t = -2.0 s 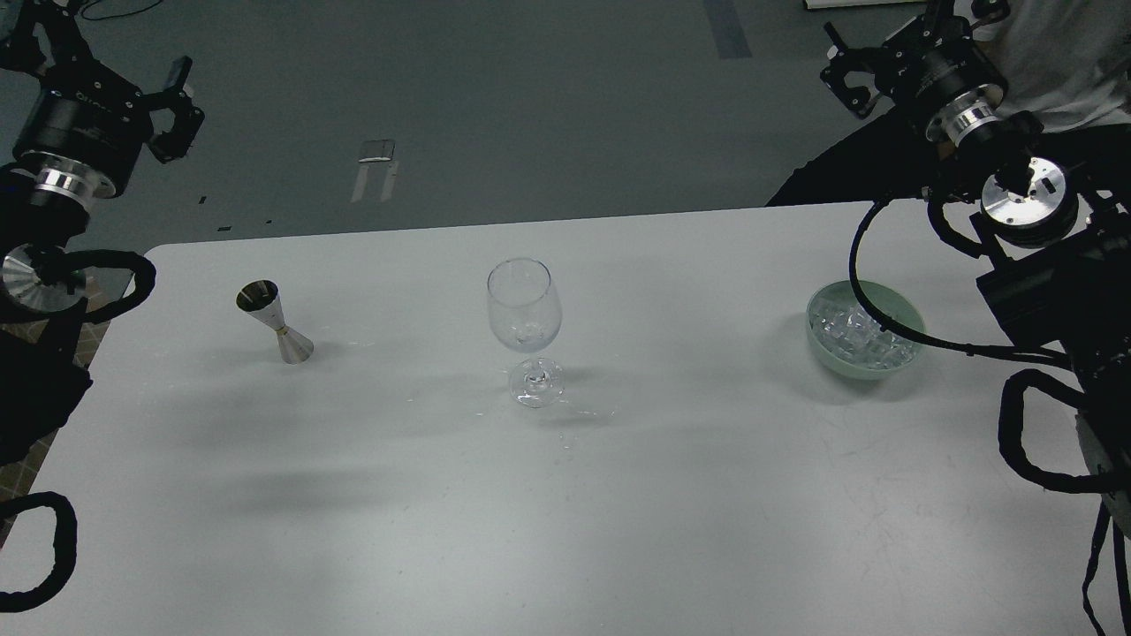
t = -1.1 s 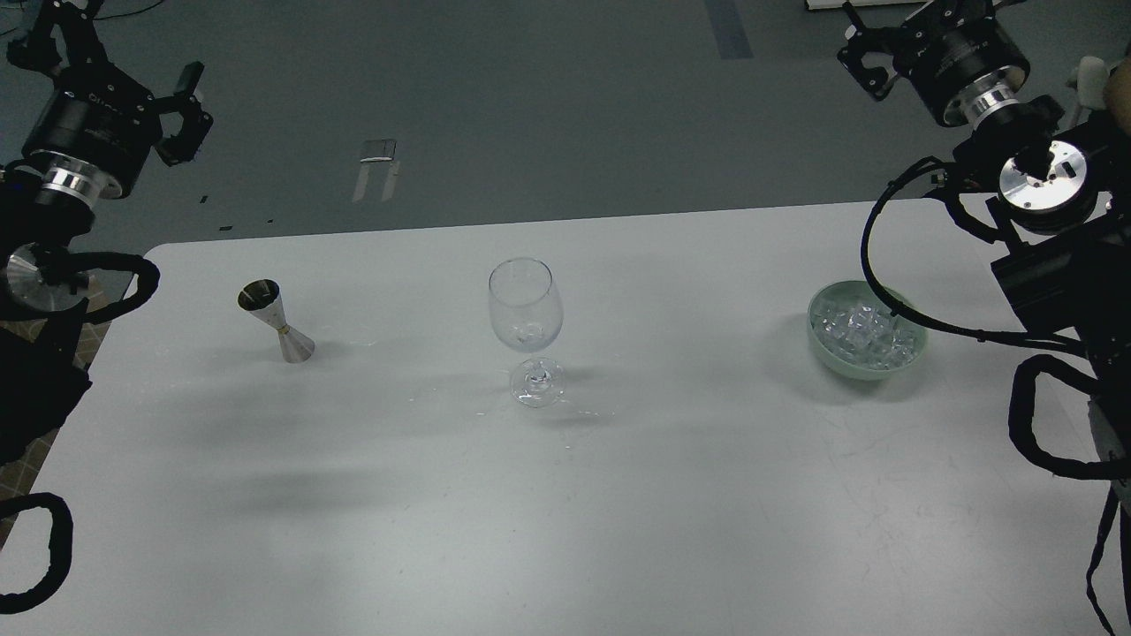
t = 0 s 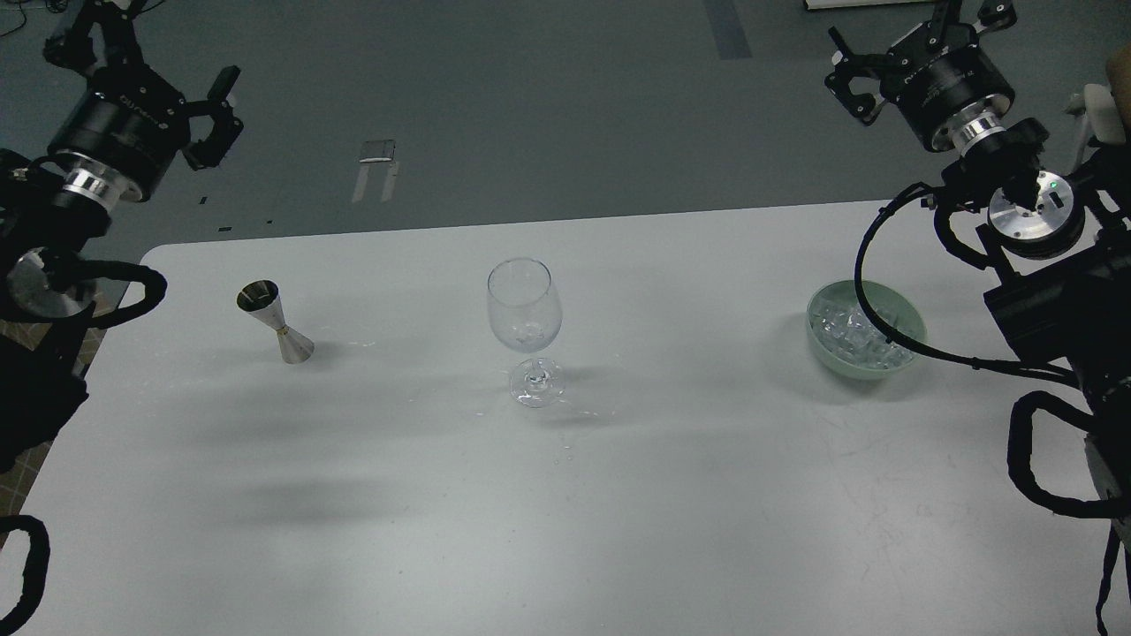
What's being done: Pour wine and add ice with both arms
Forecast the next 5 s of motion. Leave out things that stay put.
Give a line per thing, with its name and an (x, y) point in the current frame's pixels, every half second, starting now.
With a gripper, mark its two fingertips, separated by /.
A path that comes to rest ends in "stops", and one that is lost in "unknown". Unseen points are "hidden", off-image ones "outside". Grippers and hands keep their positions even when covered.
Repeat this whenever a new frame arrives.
robot's left gripper: outside/(216, 72) outside/(44, 124) outside/(68, 224) (68, 304)/(165, 350) (151, 410)/(240, 442) (139, 381)/(231, 403) (161, 353)/(239, 366) (184, 368)/(250, 379) (176, 336)/(231, 344) (208, 334)/(259, 341) (245, 334)/(293, 342)
robot's right gripper: outside/(835, 34) (919, 2)/(837, 66) (918, 6)/(836, 68) (914, 9)/(833, 72) (914, 36)/(835, 96) (915, 46)/(838, 106) (937, 51)/(859, 111) (944, 99)/(870, 155) (980, 84)/(901, 142) (987, 48)/(905, 110) (989, 46)/(907, 108)

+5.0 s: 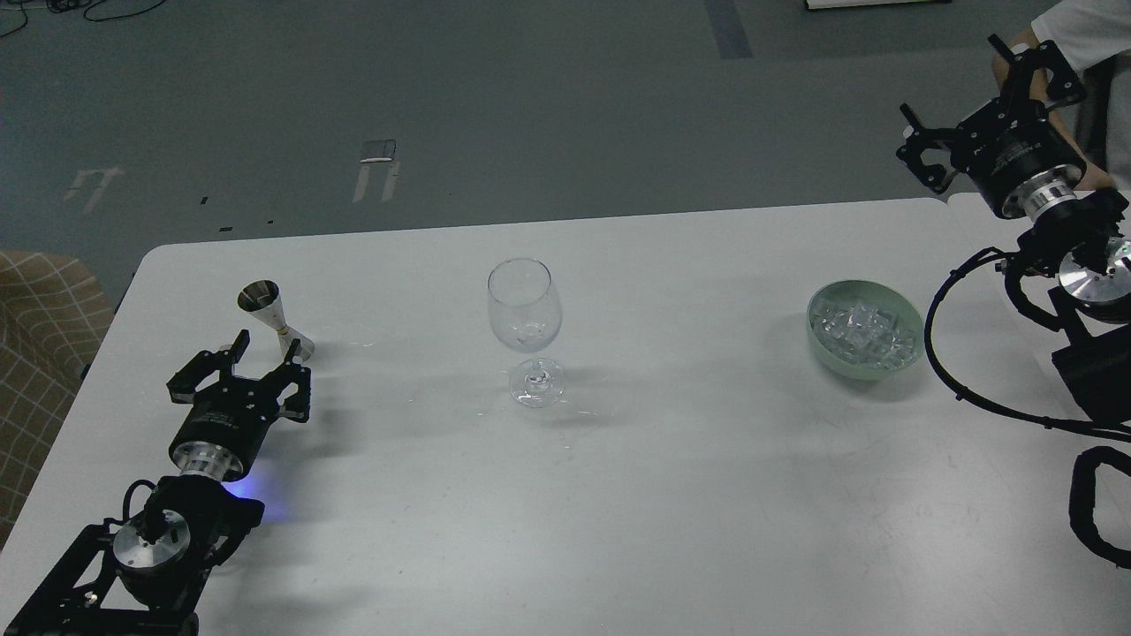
steel jigger: (276, 322) (276, 322) (269, 320) (267, 320) (270, 318) (281, 314) (283, 308) (283, 279) (324, 218) (389, 202) (417, 205)
robot's left gripper: (245, 333)/(293, 341) (251, 332)/(297, 339) (241, 318)/(284, 324) (255, 311)/(296, 317) (263, 309)/(291, 313) (274, 305)/(297, 308) (277, 307)/(293, 309) (281, 281)/(288, 282) (350, 188)/(355, 190) (407, 172)/(412, 174) (429, 198)/(433, 202)
robot's right gripper: (989, 46)/(908, 108) (991, 52)/(910, 113) (991, 56)/(910, 117) (993, 54)/(912, 115) (1004, 48)/(922, 111) (1002, 51)/(921, 114) (1002, 51)/(921, 114) (998, 46)/(918, 110) (1009, 47)/(928, 111) stops

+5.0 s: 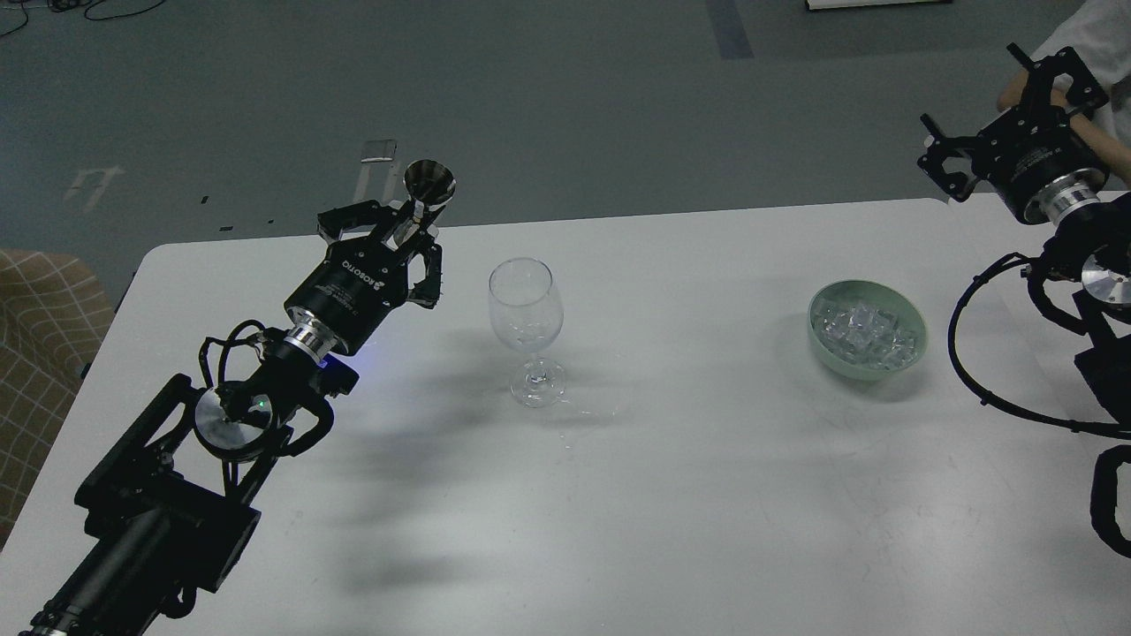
steel jigger: (417, 205) (435, 223) (449, 233) (458, 244) (470, 251) (472, 249) (465, 242) (467, 227) (467, 203) (470, 193) (468, 181)
robot's left gripper: (430, 199)/(434, 202) (447, 208)/(451, 212) (461, 214)/(465, 218) (470, 227)/(474, 231) (478, 239)/(481, 244) (480, 236)/(482, 241) (467, 220)/(468, 224) (469, 204)/(470, 208) (474, 180)/(475, 184) (476, 185)/(476, 187) (479, 161)/(479, 162)
robot's right gripper: (1009, 54)/(928, 118) (1010, 56)/(929, 119) (1021, 50)/(940, 115) (1023, 46)/(941, 110) (1025, 36)/(942, 102) (1026, 35)/(942, 101) (1036, 33)/(951, 99) (1045, 31)/(959, 98) (1051, 28)/(964, 96) (1062, 11)/(973, 81) (1069, 8)/(979, 79)

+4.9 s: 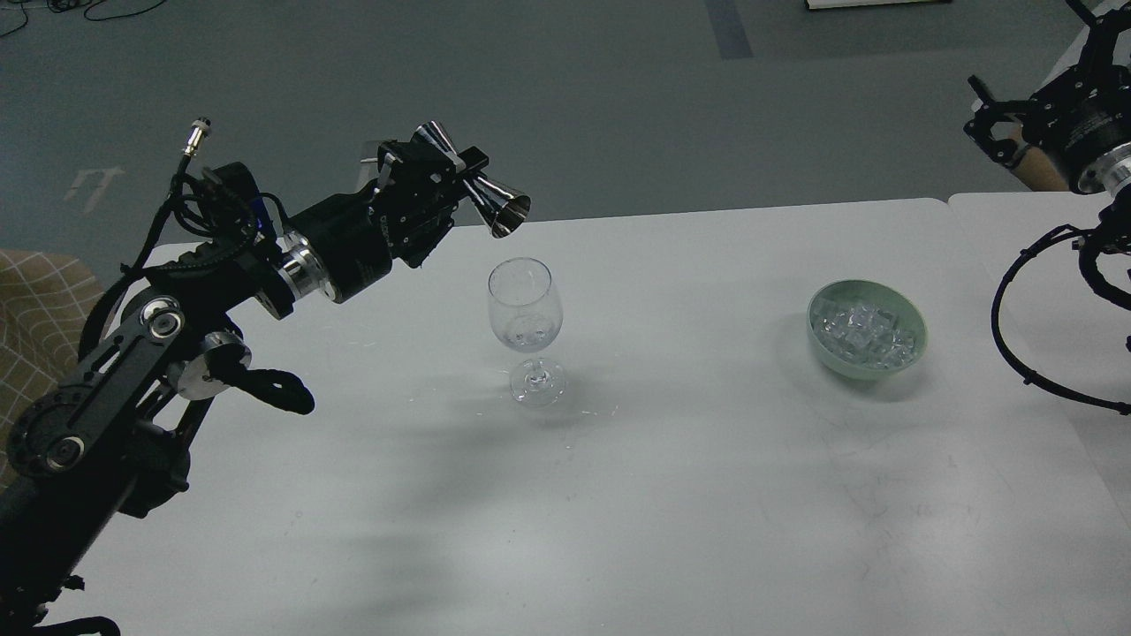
steel jigger: (474, 180) (422, 189) (371, 197) (310, 220) (250, 283) (263, 315) (265, 318) (265, 327) (260, 332) stops
robot's left gripper: (480, 162)/(480, 163) (476, 168)/(476, 168) (442, 164)/(443, 164) (310, 204)/(311, 204) (245, 288)/(246, 289) (262, 324)/(269, 325) (258, 317)/(277, 321) (253, 314)/(282, 321) (234, 310)/(296, 325) (194, 239)/(275, 264) (138, 160)/(231, 200)
robot's right gripper: (1067, 8)/(977, 79) (1072, 7)/(981, 78) (1081, 8)/(989, 79) (1092, 15)/(1001, 87) (1094, 28)/(1004, 98) (1083, 32)/(996, 103) (1069, 30)/(985, 103) (1070, 31)/(985, 104) (1067, 31)/(983, 104) (1087, 26)/(1001, 99) (1097, 2)/(1007, 80)

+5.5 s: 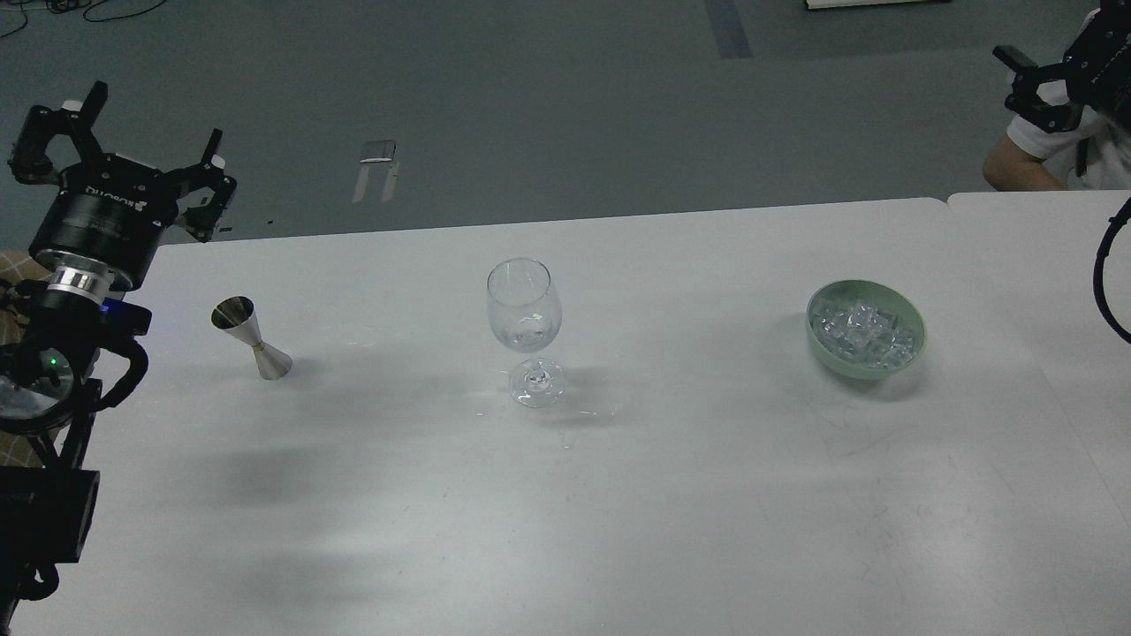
clear ice cube: (838, 325) (838, 325) (838, 325) (838, 325) (838, 325) (838, 325) (838, 325) (838, 325) (860, 256) (745, 162) (547, 191)
robot's left gripper: (103, 88)/(210, 130) (142, 70)/(237, 127) (205, 46)/(276, 114) (202, 46)/(275, 113) (211, 54)/(282, 121) (227, 69)/(297, 132) (223, 73)/(295, 134) (223, 79)/(294, 140) (222, 79)/(293, 140) (220, 79)/(292, 140) (186, 91)/(260, 151)
robot's right gripper: outside/(1001, 48) outside (841, 99)/(906, 113) (829, 227)/(895, 221) (851, 303)/(908, 290) (845, 329)/(891, 317) (835, 330)/(862, 322) (846, 326)/(849, 325) (859, 258)/(861, 257) (744, 164)/(746, 164) (537, 195)/(538, 194)

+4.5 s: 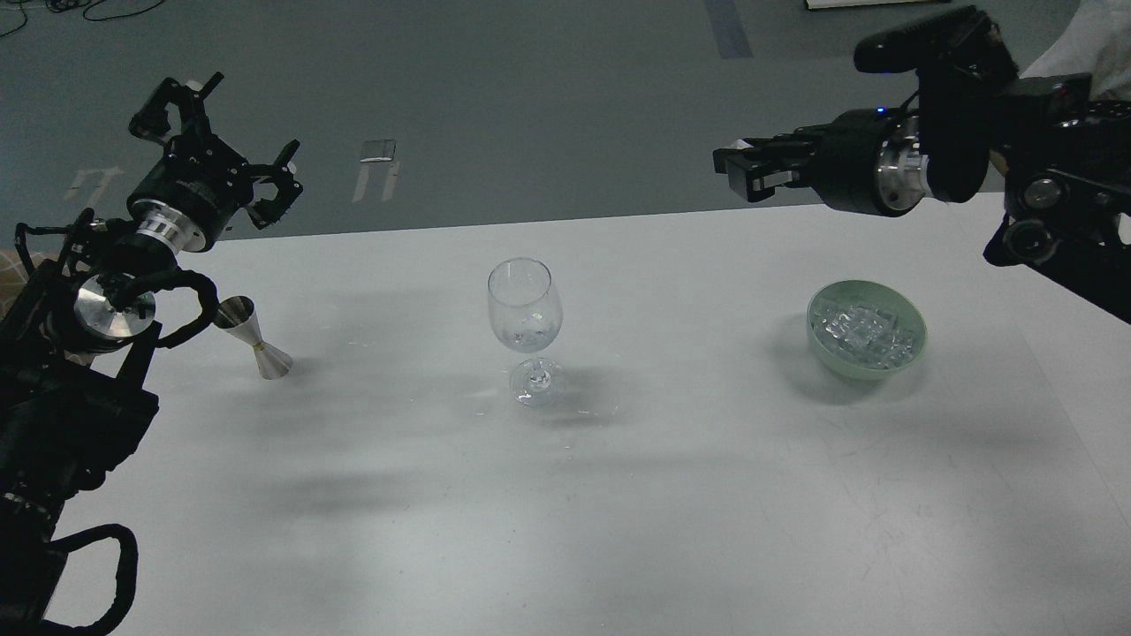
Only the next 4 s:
clear ice cube: (733, 154) (529, 194) (500, 254) (511, 287) (523, 319) (527, 330) stops
robot's left gripper: (217, 78)/(289, 139) (185, 91)/(259, 151) (186, 95)/(260, 155) (176, 93)/(251, 152) (177, 94)/(252, 153) (178, 94)/(253, 153) (183, 92)/(258, 151) (166, 53)/(250, 113) (219, 67)/(300, 122)
robot's right gripper: (723, 163)/(725, 163) (528, 200)/(529, 199) (493, 259)/(495, 258) (483, 268)/(495, 261) (471, 274)/(498, 257) (478, 271)/(508, 251) (477, 141)/(555, 117) outside/(667, 12) outside/(745, 23)

